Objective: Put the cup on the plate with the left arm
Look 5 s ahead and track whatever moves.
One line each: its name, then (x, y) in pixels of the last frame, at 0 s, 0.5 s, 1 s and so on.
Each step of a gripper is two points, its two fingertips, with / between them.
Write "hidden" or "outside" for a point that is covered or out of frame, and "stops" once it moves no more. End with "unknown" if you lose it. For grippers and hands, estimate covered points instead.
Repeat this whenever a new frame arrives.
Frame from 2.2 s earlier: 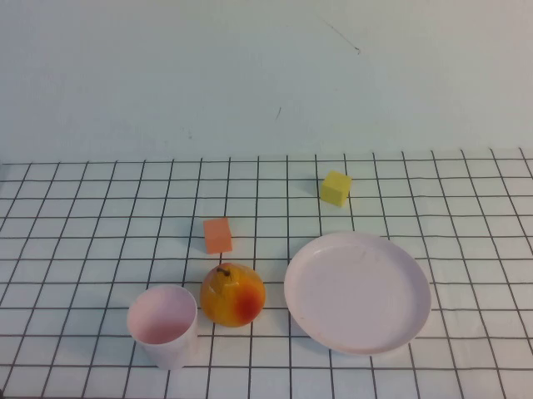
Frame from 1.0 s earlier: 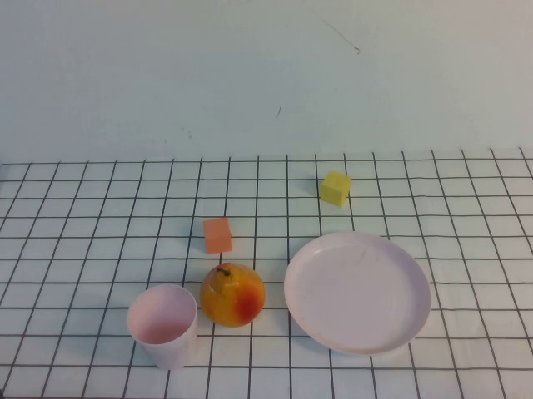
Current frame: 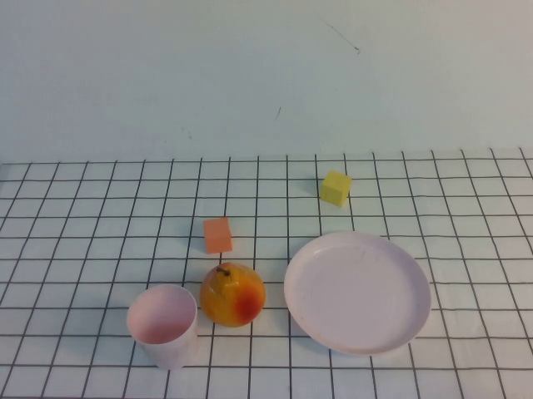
pink cup: (163, 326) (163, 326) (163, 326) (163, 326) (163, 324) (169, 295) (206, 260) (341, 247) (345, 258) (350, 268) (350, 266)
robot's left gripper: outside outside (31, 299)/(38, 299) (72, 287)/(117, 289) (126, 286)/(165, 290) (151, 317)/(157, 318) (183, 231)/(185, 231) (323, 239)/(325, 240) (332, 259)/(334, 260) (334, 256)/(339, 259) (338, 227)/(364, 242)

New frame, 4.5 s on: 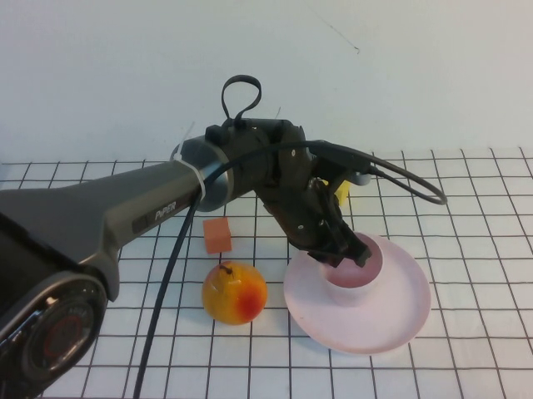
robot's left gripper: (334, 256)/(339, 259) (338, 227)/(364, 242) (312, 109)/(316, 112) outside outside outside outside outside outside outside outside

